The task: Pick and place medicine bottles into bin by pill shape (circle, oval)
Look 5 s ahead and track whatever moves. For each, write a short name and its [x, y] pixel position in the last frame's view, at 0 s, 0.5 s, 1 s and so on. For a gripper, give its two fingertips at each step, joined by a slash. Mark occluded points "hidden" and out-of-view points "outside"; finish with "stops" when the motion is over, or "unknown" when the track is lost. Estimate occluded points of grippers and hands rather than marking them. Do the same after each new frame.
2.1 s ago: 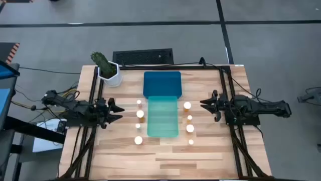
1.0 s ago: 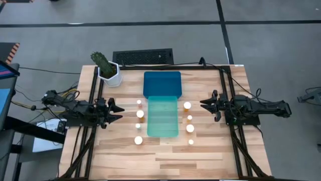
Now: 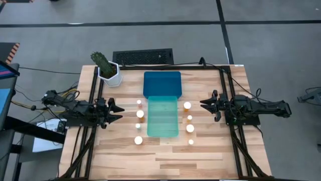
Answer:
amber medicine bottle with white cap: [187, 107] [187, 107] [187, 107] [187, 107] [187, 107] [187, 107] [187, 107] [187, 107] [186, 100] [179, 82] [172, 78]
robot's left gripper: [124, 110]/[122, 116] [124, 110]/[122, 115] [121, 97]/[121, 98] [117, 90]/[117, 91] [113, 86]/[111, 87] [115, 87]/[114, 89] stops
robot's right gripper: [200, 105]/[200, 101] [200, 105]/[200, 101] [201, 102]/[200, 100] [205, 94]/[205, 92] [196, 98]/[199, 91] [185, 107]/[189, 98] [184, 109]/[187, 100] [185, 107]/[187, 102] [186, 103]/[189, 98] [178, 80]/[181, 74] [168, 79]/[171, 74]

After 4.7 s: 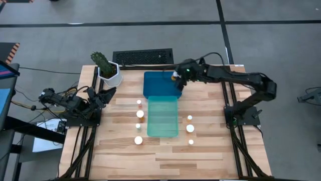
robot's right gripper: [173, 77]/[176, 72] [168, 80]/[171, 75] [168, 80]/[172, 75] [168, 81]/[172, 76] [167, 80]/[172, 74] [167, 70]/[172, 62] [182, 81]/[186, 72] [193, 108]/[194, 98] [197, 129]/[195, 119] [193, 134]/[190, 123] [191, 134]/[188, 123]

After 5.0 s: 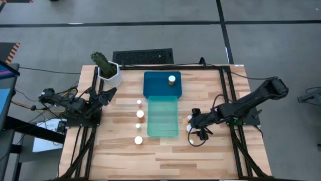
amber medicine bottle with white cap: [190, 129] [190, 129] [189, 128] [185, 112] [181, 97] [177, 87] [174, 87] stops
robot's right gripper: [191, 134]/[188, 123] [190, 133]/[188, 124] [189, 132]/[188, 126] [186, 127]/[185, 121] [181, 99]/[182, 92] [175, 90]/[177, 84] [172, 89]/[174, 84] [172, 91]/[174, 86] [172, 91]/[175, 85] [172, 91]/[175, 85] [168, 82]/[171, 75]

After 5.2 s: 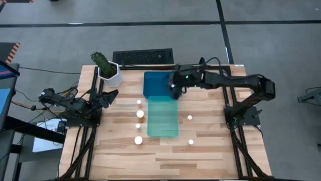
translucent green tray: [162, 117] [162, 117] [162, 117] [162, 117] [162, 117] [162, 117] [163, 117] [163, 117] [168, 117] [170, 118] [172, 118]
robot's right gripper: [162, 88]/[163, 79] [146, 109]/[145, 96] [140, 120]/[138, 109] [140, 118]/[139, 107] [140, 121]/[139, 111] [140, 119]/[139, 108] [140, 119]/[139, 109] [140, 118]/[138, 108] [139, 118]/[137, 108] [139, 118]/[138, 110] [143, 121]/[141, 112]

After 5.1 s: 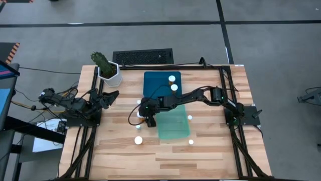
amber medicine bottle with white cap: [140, 116] [140, 116] [140, 116] [145, 104] [152, 87] [157, 76] stops
robot's right gripper: [142, 121]/[141, 113] [138, 118]/[137, 109] [139, 117]/[139, 111] [138, 106]/[138, 100] [146, 79]/[147, 73] [155, 79]/[157, 74] [155, 81]/[157, 76] [156, 79]/[158, 74] stops

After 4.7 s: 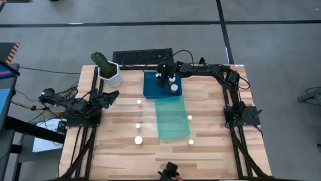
robot's right gripper: [156, 78]/[159, 73] [156, 77]/[159, 72] [157, 79]/[160, 74] [157, 80]/[160, 74] [157, 80]/[160, 73] [157, 80]/[159, 73] [145, 112]/[142, 103] [145, 144]/[140, 136] [136, 146]/[133, 137] [136, 144]/[133, 135] [138, 146]/[134, 135]

